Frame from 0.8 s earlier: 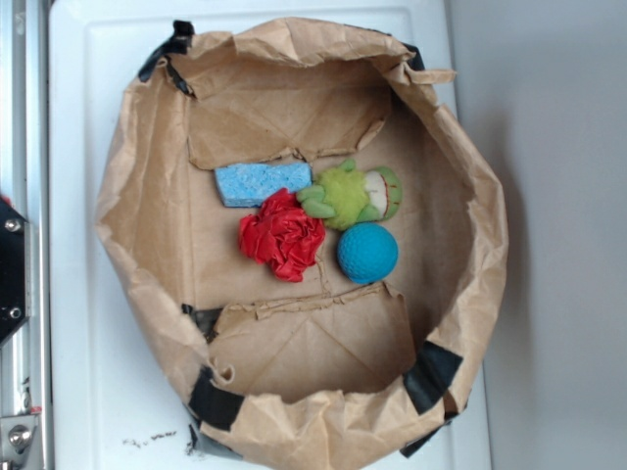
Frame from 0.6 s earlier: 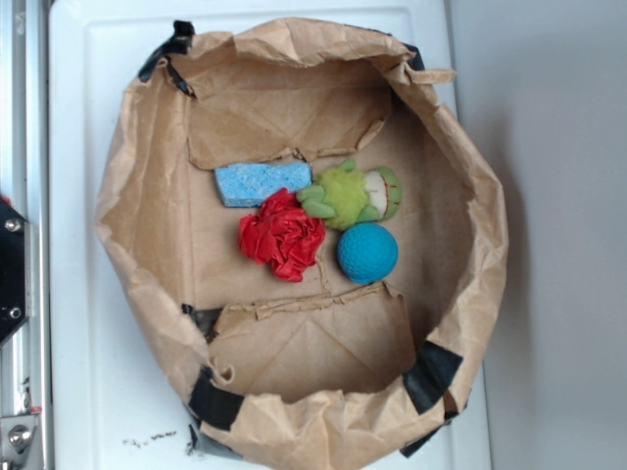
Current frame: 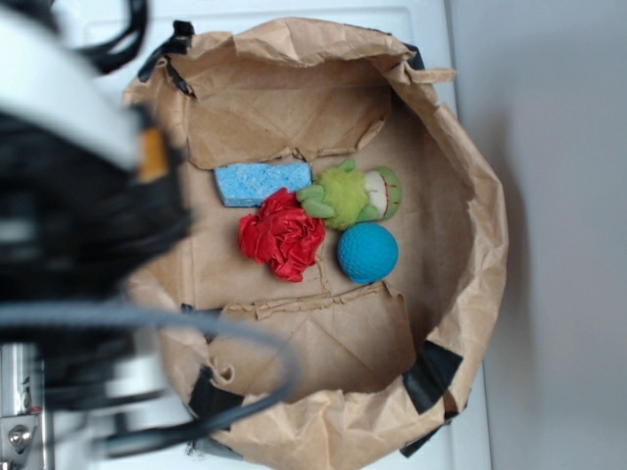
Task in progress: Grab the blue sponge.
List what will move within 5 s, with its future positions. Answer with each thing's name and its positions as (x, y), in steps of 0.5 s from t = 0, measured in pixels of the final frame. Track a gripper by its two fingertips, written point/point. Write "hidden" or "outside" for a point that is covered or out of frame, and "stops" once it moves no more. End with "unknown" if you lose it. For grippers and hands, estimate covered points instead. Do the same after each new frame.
blue sponge: (264, 184) (264, 184) (264, 184) (264, 184) (270, 189) (293, 207) hidden hidden (295, 221) stops
red crumpled paper: (282, 235) (282, 235) (282, 235) (282, 235) (285, 240) (321, 259) (337, 262) (333, 263) (320, 266) (315, 267) (314, 267)
green plush frog: (351, 196) (351, 196) (351, 196) (351, 196) (356, 197) (377, 196) (383, 194) (383, 193) (383, 191) stops
blue dimpled ball: (367, 253) (367, 253) (367, 253) (367, 253) (372, 254) (393, 254) (403, 253) (403, 251) (401, 250) stops
robot's right gripper: (119, 224)/(125, 391) (174, 216)/(203, 375) (272, 194)/(265, 316) (232, 171)/(213, 271) (232, 182)/(213, 269) (294, 217)/(286, 301) (299, 250)/(297, 290) (294, 269)/(291, 296) (355, 211)/(350, 264) (360, 183)/(343, 265) (333, 185)/(307, 269)

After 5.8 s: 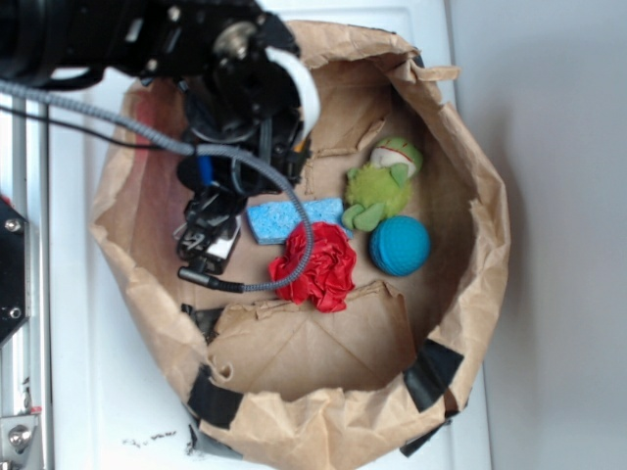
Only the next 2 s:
blue sponge: (295, 221) (298, 226) (302, 230) (305, 234) (293, 242)
red crumpled paper: (313, 266) (331, 272) (349, 279) (367, 285) (373, 317)
blue dimpled ball: (400, 246) (404, 245) (409, 243) stops
robot's right gripper: (269, 190)/(232, 269) (303, 218)/(277, 300) (315, 227)/(297, 299) (322, 240)/(309, 298) (286, 246)/(270, 314)

